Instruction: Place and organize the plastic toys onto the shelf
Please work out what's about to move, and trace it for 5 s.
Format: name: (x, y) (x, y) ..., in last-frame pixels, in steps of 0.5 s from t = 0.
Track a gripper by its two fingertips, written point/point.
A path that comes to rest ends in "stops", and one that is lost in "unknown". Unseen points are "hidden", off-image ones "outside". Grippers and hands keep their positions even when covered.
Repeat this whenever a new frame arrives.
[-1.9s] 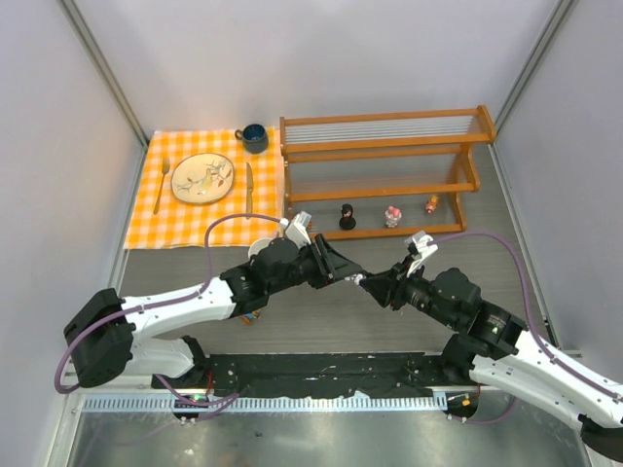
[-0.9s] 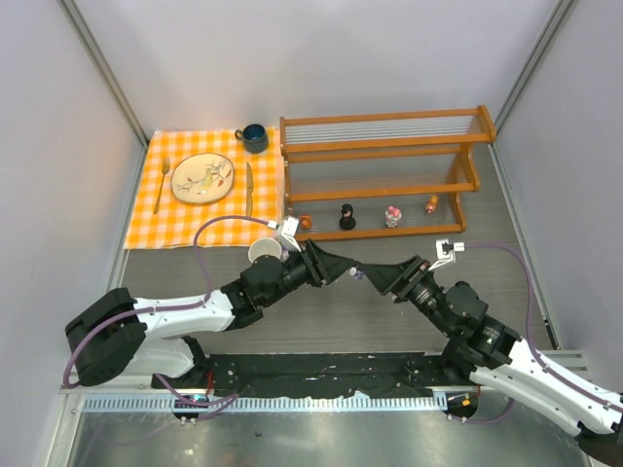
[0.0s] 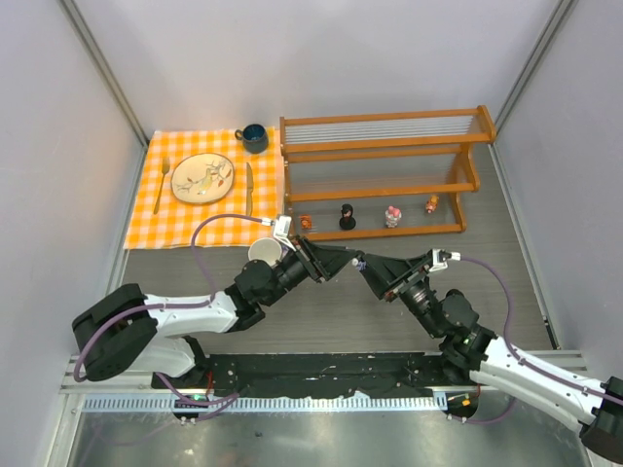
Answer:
black-eared imp figurine: (359, 259) (358, 260) (358, 261) (358, 262) (358, 262) (360, 260) (367, 257) (383, 242) hidden hidden (423, 177)
robot's left gripper: (349, 249)/(354, 250) (350, 249)/(355, 251) (351, 251)/(356, 253) (350, 250)/(355, 252) (350, 250)/(355, 252) (342, 254)/(356, 258) (323, 251)/(339, 254) (292, 247)/(313, 249) (285, 250)/(312, 253) (275, 244)/(305, 250) (247, 229)/(281, 232)
robot's right gripper: (363, 256)/(359, 266) (360, 259)/(356, 266) (362, 260)/(357, 267) (362, 260)/(358, 267) (361, 260)/(357, 268) (365, 259)/(363, 266) (374, 258)/(375, 265) (389, 237)/(405, 244) (391, 244)/(414, 245) (411, 222)/(434, 223) (420, 188)/(441, 187)

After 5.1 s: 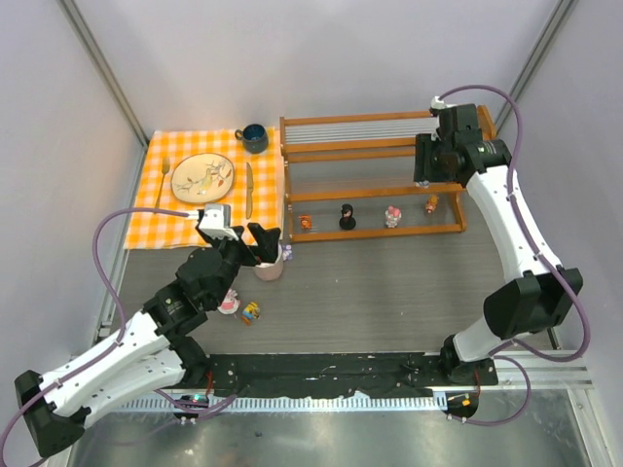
black-eared imp figurine: (423, 177) (402, 168) (359, 169) (362, 178) (371, 181) (368, 179) (364, 178) (361, 178) (356, 174) stops
robot's right gripper: (416, 177)/(437, 176) (392, 162)/(412, 160) (354, 169)/(373, 165) (357, 177)/(377, 173) (367, 181)/(387, 177) (364, 179)/(383, 175) (359, 178)/(378, 174) (359, 178)/(375, 175) (366, 179)/(368, 179) (366, 185)/(380, 181) (362, 189)/(384, 182)

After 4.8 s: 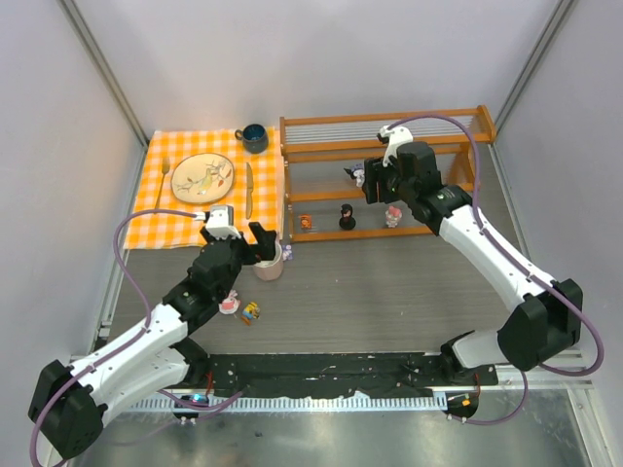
black-eared imp figurine: (357, 175) (357, 175) (357, 175) (357, 175) (357, 174) (362, 170) (357, 201) (352, 270) (354, 312) (357, 319) (355, 320)
robot's right gripper: (364, 188)/(386, 182) (356, 180)/(378, 173) (355, 181)/(376, 174) (352, 177)/(372, 170) (354, 178)/(367, 174) (356, 177)/(367, 173) (362, 185)/(374, 181) (350, 295)/(362, 291) (350, 316)/(366, 312) (332, 315)/(365, 305) (346, 318)/(376, 306)

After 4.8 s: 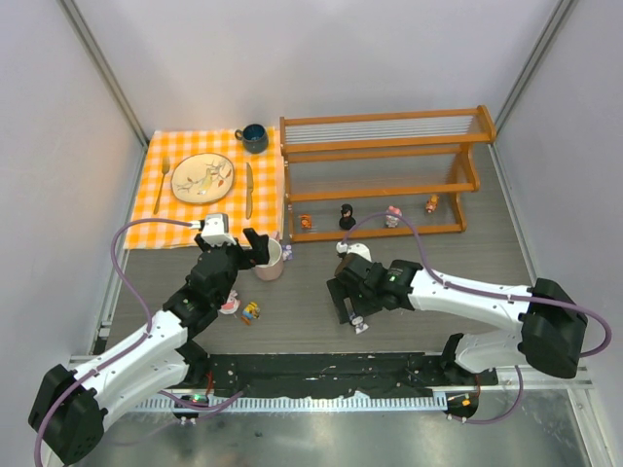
black-eared imp figurine: (355, 320) (356, 320) (356, 320) (356, 320) (355, 319) (358, 287) (370, 236) (381, 193) (378, 177) (371, 172) (367, 175)
robot's right gripper: (342, 316)/(373, 304) (348, 325)/(375, 312) (351, 326)/(373, 313) (349, 322)/(364, 314) (349, 322)/(362, 315) (350, 297)/(363, 291) (365, 233)/(380, 231) (377, 185)/(392, 184) (366, 168)/(380, 166) (361, 170)/(375, 169) (359, 173)/(373, 173)

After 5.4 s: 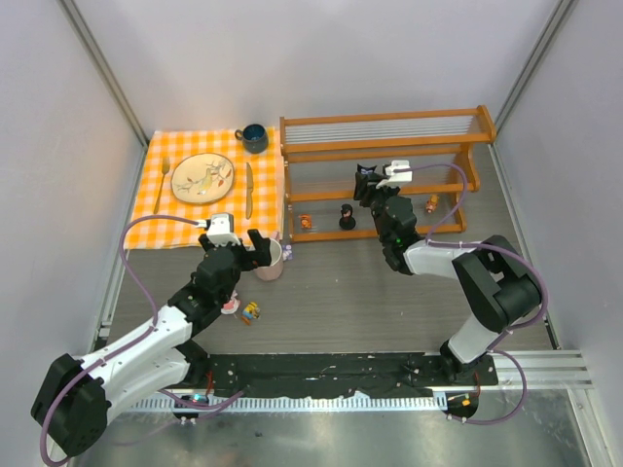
robot's left gripper: (235, 240)/(267, 238) (235, 241)/(267, 238) (235, 241)/(267, 238) (235, 241)/(267, 238) (233, 239)/(265, 236) (213, 240)/(245, 229) (200, 255)/(230, 241) (196, 260)/(227, 247) (191, 261)/(221, 246) stops
robot's right gripper: (358, 173)/(372, 173) (357, 173)/(370, 173) (354, 175)/(372, 174) (351, 177)/(379, 175) (359, 171)/(390, 169) (367, 204)/(396, 201) (315, 255)/(339, 254) (287, 242)/(310, 248) (283, 241)/(303, 247) (281, 245)/(293, 249) (287, 248)/(297, 251)

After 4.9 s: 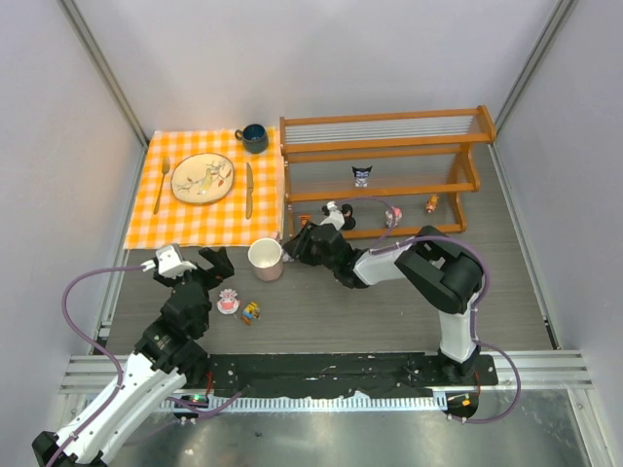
purple bunny figurine: (286, 254) (305, 279) (333, 307) (343, 316) hidden hidden hidden hidden hidden hidden (375, 279)
pink mug: (266, 257) (272, 269) (272, 273) stops
robot's right gripper: (285, 247)/(295, 250) (311, 275)/(321, 277) (344, 311)/(353, 312) (347, 305)/(375, 305) (331, 311)/(350, 294) (332, 325)/(346, 302) (331, 324)/(343, 303) (334, 323)/(345, 304) (340, 319)/(347, 308) (340, 313)/(348, 302) (367, 269)/(381, 266)

